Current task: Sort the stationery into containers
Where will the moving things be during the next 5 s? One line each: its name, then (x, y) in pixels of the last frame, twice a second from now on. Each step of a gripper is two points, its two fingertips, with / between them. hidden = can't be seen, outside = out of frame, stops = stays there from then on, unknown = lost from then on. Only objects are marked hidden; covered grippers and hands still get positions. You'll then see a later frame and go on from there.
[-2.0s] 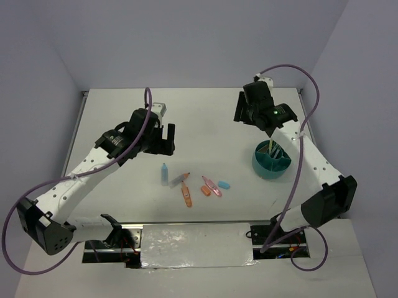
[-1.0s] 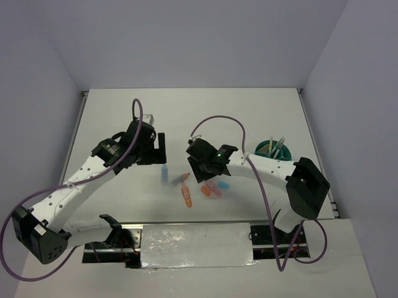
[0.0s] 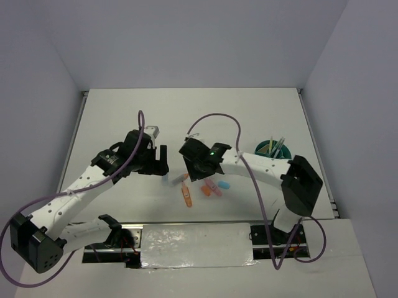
grey highlighter with orange tip: (179, 180) (179, 180) (179, 180) (179, 180) (179, 180) (180, 176) (180, 173) (177, 157) (171, 143) (170, 145) (170, 146)
robot's left gripper: (149, 167)/(168, 169) (164, 169)/(177, 176) (167, 173)/(178, 180) (170, 176)/(179, 182) (172, 177)/(179, 181) (172, 178)/(179, 183) (174, 177)/(179, 180) (179, 144)/(185, 146) (166, 144)/(172, 145) (167, 148)/(173, 150) (168, 149)/(173, 151)
robot's right gripper: (193, 177)/(203, 174) (212, 170)/(222, 166) (219, 178)/(229, 174) (219, 177)/(229, 173) (218, 177)/(228, 173) (218, 176)/(228, 172) (218, 175)/(229, 170) (208, 183)/(217, 179) (200, 190)/(207, 186) stops

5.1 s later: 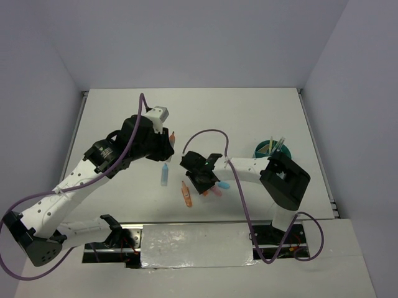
grey highlighter with orange tip: (170, 147) (176, 147) (183, 147) (191, 147) (192, 148) (192, 148) (191, 147) (188, 145) stops
orange cap: (205, 191) (206, 160) (207, 132) (203, 118) (195, 123) (193, 129) (192, 131) (190, 127) stops
robot's left gripper: (168, 149)/(173, 151) (168, 152)/(174, 153) (183, 147)/(187, 150) (190, 150)/(194, 153) (192, 150)/(195, 153) (191, 150)/(195, 153) (190, 148)/(194, 150) (187, 144)/(191, 148) stops
robot's right gripper: (201, 192)/(205, 189) (195, 177)/(199, 175) (205, 123)/(210, 123) (202, 111)/(207, 112) (193, 117)/(198, 118) (191, 123)/(195, 123) (189, 127)/(193, 127) (186, 126)/(190, 125) (187, 129)/(191, 128) (189, 126)/(193, 125) (188, 130)/(192, 129)

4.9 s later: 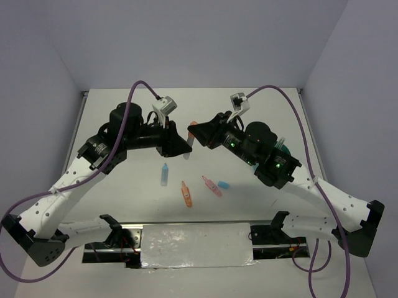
grey highlighter with orange tip: (189, 143) (187, 144) (181, 143) (178, 142) (176, 142) (197, 150) (252, 151) (261, 146) stops
orange cap: (193, 128) (191, 129) (188, 129) (185, 127) (188, 130) (204, 138) hidden hidden hidden hidden hidden
robot's left gripper: (188, 143)/(191, 146) (186, 143)/(189, 146) (180, 142)/(184, 144) (177, 138)/(180, 140) (175, 127)/(178, 130) (167, 107)/(176, 114) (158, 126)/(172, 134) (162, 137)/(176, 145) stops
robot's right gripper: (188, 129)/(192, 128) (188, 131)/(191, 130) (182, 130)/(186, 129) (180, 131)/(183, 130) (185, 126)/(188, 126) (195, 142)/(198, 142) (259, 143)/(264, 143) (263, 138)/(267, 139) (262, 132)/(266, 132) stops

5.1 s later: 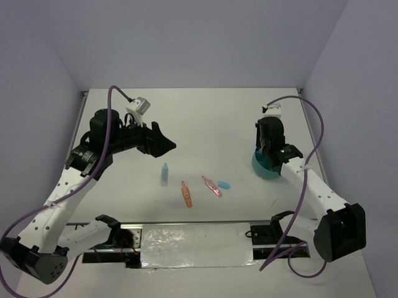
grey highlighter with orange tip: (262, 146) (262, 146) (262, 147) (263, 143) (264, 138) (258, 139) (249, 150) (247, 158) (245, 160) (247, 161) (251, 160)
orange cap: hidden hidden hidden hidden hidden (255, 133) (251, 140) (248, 148) (246, 150) (247, 150) hidden
robot's left gripper: (161, 136)/(175, 144) (161, 136)/(176, 144) (161, 136)/(176, 144) (161, 136)/(176, 144) (162, 136)/(177, 143) (163, 134)/(178, 141) (165, 132)/(180, 139) (166, 131)/(181, 137) stops
robot's right gripper: (262, 135)/(266, 135) (262, 135)/(266, 135) (262, 136)/(266, 136) (262, 136)/(266, 136) (263, 134)/(268, 134) (256, 128)/(260, 127) (249, 143)/(253, 141) (246, 152)/(249, 151) (243, 153)/(247, 152) (247, 153)/(251, 152) (249, 152)/(253, 151)

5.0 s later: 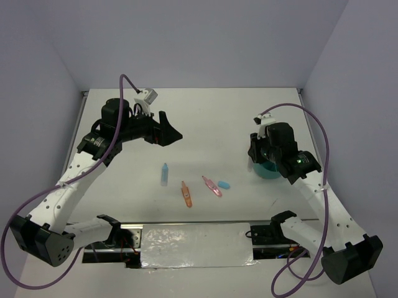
grey highlighter with orange tip: (251, 160) (257, 158) (263, 153) (264, 153) (264, 162) (264, 165) (264, 165) (264, 165) hidden hidden hidden
blue highlighter: (164, 174) (164, 174) (164, 174) (164, 174) (164, 174) (164, 174) (164, 174) (164, 174) (162, 173) (163, 157) (163, 150)
robot's left gripper: (167, 130)/(182, 135) (166, 129)/(181, 135) (164, 133)/(178, 139) (164, 133)/(179, 140) (163, 134)/(178, 141) (155, 135)/(173, 138) (147, 161)/(167, 159) (153, 179)/(169, 180) (160, 178)/(161, 178) (161, 164)/(166, 164) (160, 159)/(164, 159)
robot's right gripper: (249, 152)/(253, 151) (255, 150)/(259, 148) (261, 146)/(265, 144) (261, 146)/(265, 144) (258, 147)/(267, 143) (247, 139)/(268, 133) (230, 139)/(254, 136) (224, 148)/(244, 144) (216, 160)/(235, 153) (223, 171)/(232, 167) (222, 177)/(229, 172)

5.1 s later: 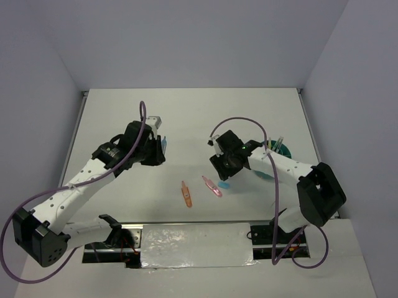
blue highlighter: (163, 149) (162, 151) (162, 152) (162, 153) (174, 153) (189, 155) (192, 158) (192, 159) (192, 159) (193, 156) (193, 154)
blue cap: (224, 185) (224, 185) (224, 185) (224, 183) (218, 151) (203, 116) (195, 117) (197, 128) (198, 134) stops
robot's left gripper: (159, 158)/(164, 159) (159, 159)/(163, 160) (158, 161)/(163, 162) (158, 162)/(162, 163) (168, 162)/(172, 163) (193, 162)/(193, 164) (192, 166)/(191, 169) (191, 166)/(190, 170) (191, 167)/(190, 170) (191, 165)/(190, 169) (192, 161)/(192, 165)
robot's right gripper: (221, 178)/(229, 173) (220, 183)/(227, 178) (220, 187)/(226, 181) (221, 186)/(226, 181) (214, 156)/(218, 153) (202, 106)/(205, 103) (191, 114)/(192, 111) (194, 132)/(195, 129) (196, 131)/(197, 128) (195, 134)/(196, 131) (194, 137)/(194, 134)

